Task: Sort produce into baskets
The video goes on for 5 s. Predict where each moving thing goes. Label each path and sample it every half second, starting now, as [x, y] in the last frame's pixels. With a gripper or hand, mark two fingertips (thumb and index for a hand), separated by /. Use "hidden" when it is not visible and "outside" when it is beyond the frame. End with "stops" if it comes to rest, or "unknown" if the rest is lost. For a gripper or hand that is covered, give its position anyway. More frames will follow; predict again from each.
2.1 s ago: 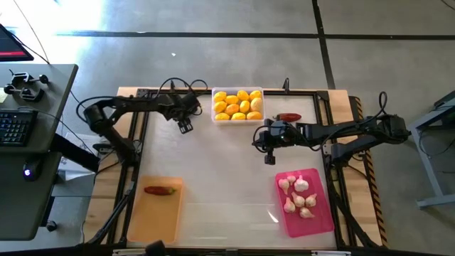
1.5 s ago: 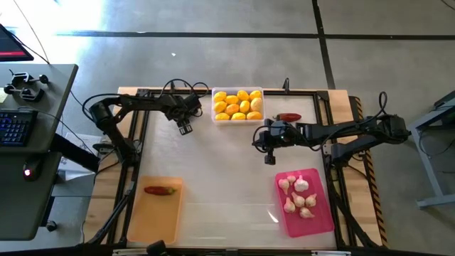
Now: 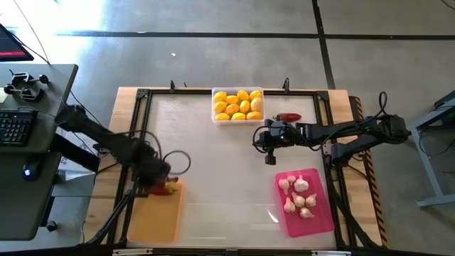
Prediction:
dark red chili pepper: [161, 181] [160, 192] [160, 198] [161, 200] [161, 202] stops
robot's left gripper: [152, 180]/[151, 184] [151, 194]/[149, 199] [150, 196]/[148, 201] [147, 190]/[145, 199] [168, 193]/[168, 194] [199, 172]/[199, 173] [203, 166]/[203, 166] [208, 153]/[208, 153] [208, 146]/[208, 146] stops
robot's right gripper: [253, 144]/[253, 144] [253, 143]/[253, 143] [253, 140]/[253, 140] [253, 142]/[253, 142] [251, 139]/[251, 139] [256, 134]/[256, 134] [268, 123]/[268, 123] [277, 117]/[278, 113] [278, 119]/[280, 110] [282, 123]/[284, 114] [277, 123]/[278, 118]

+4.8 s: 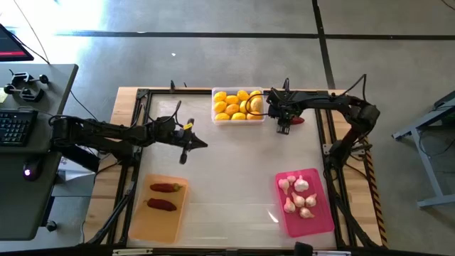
red chili pepper: [291, 120] [271, 126] [255, 132] [251, 135] [250, 137] [247, 139] [245, 142] [232, 149] [199, 169] [167, 196] [159, 210]
robot's left gripper: [208, 146]/[208, 146] [208, 143]/[208, 143] [212, 138]/[212, 145] [229, 133]/[230, 146] [244, 132]/[245, 145] [250, 135]/[251, 146] [250, 140]/[250, 144] [233, 144]/[233, 147] [195, 167]/[194, 170] [160, 192]/[158, 195] [154, 207]/[153, 210]
robot's right gripper: [283, 122]/[284, 117] [262, 125]/[264, 120] [252, 132]/[253, 127] [251, 138]/[252, 131] [252, 139]/[252, 133] [252, 142]/[252, 135] [251, 142]/[252, 130] [252, 140]/[254, 126] [251, 138]/[254, 124] [251, 137]/[254, 123] [251, 135]/[254, 121]

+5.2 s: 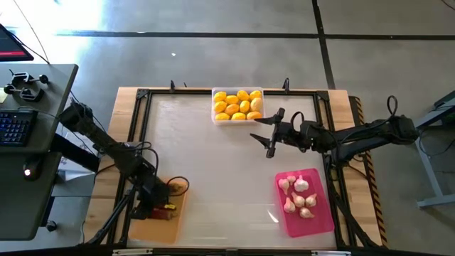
robot's left gripper: [151, 214]/[149, 217] [154, 212]/[153, 216] [154, 210]/[152, 217] [173, 198]/[172, 198] [203, 166]/[203, 166] [214, 138]/[214, 138] [211, 128]/[211, 128] [211, 124]/[211, 124] [205, 120]/[205, 120] [186, 120]/[186, 120] [181, 128]/[181, 128]
robot's right gripper: [251, 133]/[254, 120] [251, 133]/[254, 120] [250, 133]/[254, 120] [250, 135]/[253, 124] [259, 134]/[259, 133] [268, 131]/[268, 131] [283, 128]/[283, 128] [291, 129]/[291, 129] [289, 129]/[289, 129] [290, 125]/[290, 125] [292, 120]/[292, 120]

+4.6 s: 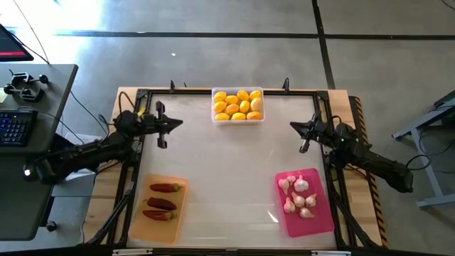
dark flat panel: hidden hidden hidden [423, 212] [398, 178] [372, 143] [360, 134] [357, 130] [354, 129] [352, 129] [344, 130]
hand on the right: outside outside outside outside outside [378, 144]/[375, 142] [367, 138]/[364, 135] [363, 132]/[359, 129] [362, 132]/[358, 129] [362, 134]/[358, 131] [358, 140]/[353, 136]
robot's left gripper: [183, 121]/[183, 121] [180, 127]/[180, 127] [174, 129]/[174, 129] [174, 123]/[174, 123] [176, 123]/[176, 123] [176, 124]/[176, 124] stops

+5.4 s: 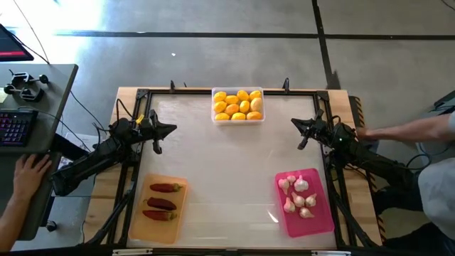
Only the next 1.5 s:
hand on the right: [356, 138]/[351, 134] [356, 139]/[351, 136] [363, 145]/[359, 142] [380, 156]/[376, 152]

